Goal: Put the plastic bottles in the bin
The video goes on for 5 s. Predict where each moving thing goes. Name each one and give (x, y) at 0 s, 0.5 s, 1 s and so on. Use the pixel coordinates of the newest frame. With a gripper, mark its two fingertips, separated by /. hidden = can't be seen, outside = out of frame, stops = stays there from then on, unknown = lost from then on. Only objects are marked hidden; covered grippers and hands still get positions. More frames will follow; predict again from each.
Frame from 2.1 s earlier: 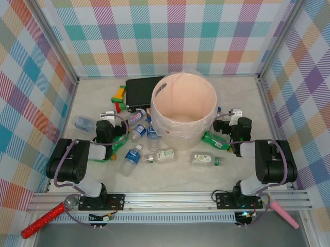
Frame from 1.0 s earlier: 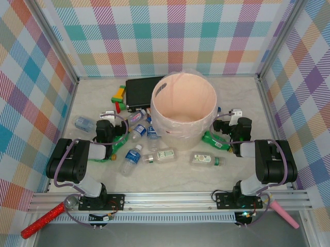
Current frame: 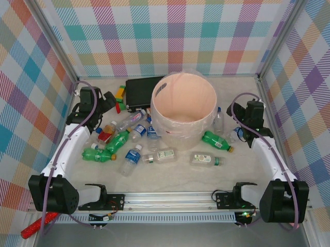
blue-label bottle with blue cap: (237, 134) (237, 134) (237, 134) (237, 134) (237, 134) (239, 121) (242, 104) (209, 79) (186, 104) hidden hidden
robot's left gripper: (91, 108)/(108, 98) (111, 119)/(126, 110) (118, 120)/(134, 114) (121, 121)/(136, 116) (121, 121)/(136, 116) (121, 121)/(136, 116) (123, 118)/(138, 114) (124, 118)/(140, 115) (116, 123)/(134, 118) (112, 129)/(131, 124) (112, 146)/(131, 142)
robot's right gripper: (233, 107)/(249, 118) (233, 111)/(248, 122) (237, 125)/(248, 137) (237, 125)/(247, 137) (234, 130)/(242, 140) (238, 125)/(245, 133) (236, 101)/(245, 108) (199, 82)/(211, 80) (176, 99)/(189, 93) (176, 98)/(196, 89) (183, 104)/(202, 95)

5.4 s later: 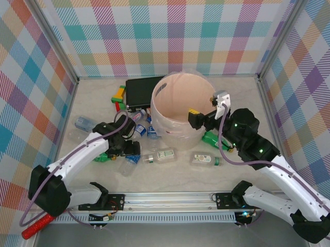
blue-label bottle with white cap: (131, 160) (131, 160) (132, 160) (131, 158) (130, 142) (131, 114) (143, 94) (173, 89) hidden hidden hidden
robot's left gripper: (118, 154)/(135, 153) (123, 159)/(138, 159) (126, 159)/(139, 160) (126, 159)/(137, 159) (123, 146)/(134, 146) (118, 115)/(129, 114) (144, 86)/(155, 88) (174, 87)/(185, 91) (167, 84)/(187, 91) (141, 93)/(164, 96) (113, 128)/(133, 120)
robot's right gripper: (190, 109)/(209, 100) (191, 110)/(210, 101) (191, 110)/(210, 101) (191, 110)/(210, 101) (191, 110)/(210, 101) (187, 111)/(205, 103) (186, 116)/(202, 106) (189, 119)/(205, 109) (189, 119)/(205, 109) (183, 119)/(199, 109) (179, 117)/(195, 107)

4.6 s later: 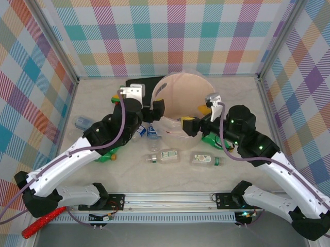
clear square bottle with white label: (163, 156) (163, 156) (163, 156) (163, 156) (164, 156) (164, 157) (163, 157) (152, 152) (130, 138) (136, 115) (161, 102)
robot's left gripper: (136, 98)/(159, 100) (111, 134)/(129, 124) (124, 156)/(134, 141) (139, 161)/(145, 146) (146, 163)/(150, 150) (150, 162)/(153, 150) (150, 161)/(152, 154) (137, 156)/(139, 149) (104, 140)/(107, 133) (104, 103)/(112, 99) (147, 72)/(157, 73)
robot's right gripper: (182, 118)/(197, 108) (179, 117)/(195, 107) (180, 117)/(195, 106) (183, 119)/(198, 107) (184, 119)/(200, 107) (184, 120)/(200, 107) (184, 120)/(199, 107) (183, 120)/(198, 108) (179, 119)/(195, 109) (184, 119)/(199, 109) (188, 120)/(204, 110)

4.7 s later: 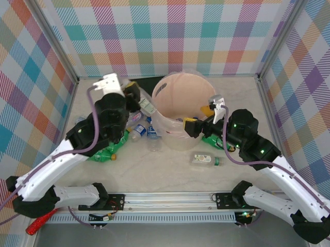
clear square bottle with white label: (144, 104) (171, 101) (188, 100) hidden (190, 123) stops
robot's left gripper: (122, 86)/(132, 83) (163, 70)/(173, 73) (184, 77)/(194, 81) (171, 76)/(194, 84) (155, 86)/(178, 92) (149, 95)/(171, 101) (144, 99)/(165, 105) (143, 100)/(164, 106) (142, 100)/(163, 106) stops
robot's right gripper: (184, 119)/(200, 109) (190, 121)/(206, 112) (194, 123)/(211, 113) (196, 121)/(213, 113) (209, 117)/(229, 117) (227, 122)/(241, 134) (229, 133)/(233, 147) (231, 139)/(231, 150) (231, 142)/(230, 152) (229, 144)/(228, 151) (233, 141)/(232, 147)

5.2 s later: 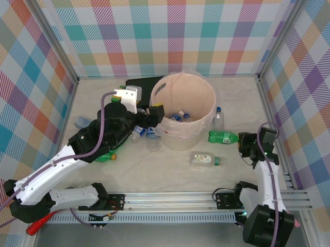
green bottle with yellow cap: (225, 137) (242, 121) (246, 100) (231, 102) (214, 108) (196, 114) (186, 118) stops
robot's left gripper: (139, 99)/(161, 104) (139, 100)/(160, 105) (139, 102)/(160, 106) (140, 105)/(161, 109) (138, 106)/(160, 111) (138, 106)/(159, 111) (139, 107)/(160, 112) (144, 110)/(164, 116) (142, 113)/(161, 120) stops
robot's right gripper: (239, 136)/(239, 142) (261, 118)/(263, 124) (269, 95)/(271, 100) (224, 78)/(228, 80) (186, 86)/(192, 83) (182, 86)/(199, 80) (191, 86)/(214, 80) (225, 84)/(246, 90) (226, 98)/(242, 108) (220, 110)/(234, 119) (214, 113)/(228, 121)

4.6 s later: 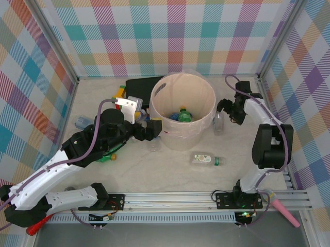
clear bottle with blue cap: (219, 121) (220, 121) (220, 121) (221, 121) (223, 120) (230, 111) (238, 96) (214, 81) (191, 86) (195, 107) (196, 105)
robot's left gripper: (140, 113)/(160, 120) (139, 113)/(159, 120) (139, 114)/(159, 121) (137, 114)/(157, 121) (135, 114)/(155, 120) (130, 113)/(151, 118) (136, 111)/(156, 117) (138, 112)/(159, 118) (139, 113)/(159, 119) (140, 114)/(160, 120) (147, 117)/(165, 125)
robot's right gripper: (219, 111)/(233, 120) (214, 113)/(227, 121) (217, 118)/(229, 123) (217, 117)/(227, 121) (218, 117)/(226, 120) (228, 104)/(237, 108) (234, 86)/(244, 90) (204, 74)/(215, 73) (185, 84)/(195, 80) (181, 85)/(198, 79) (195, 90)/(216, 87)

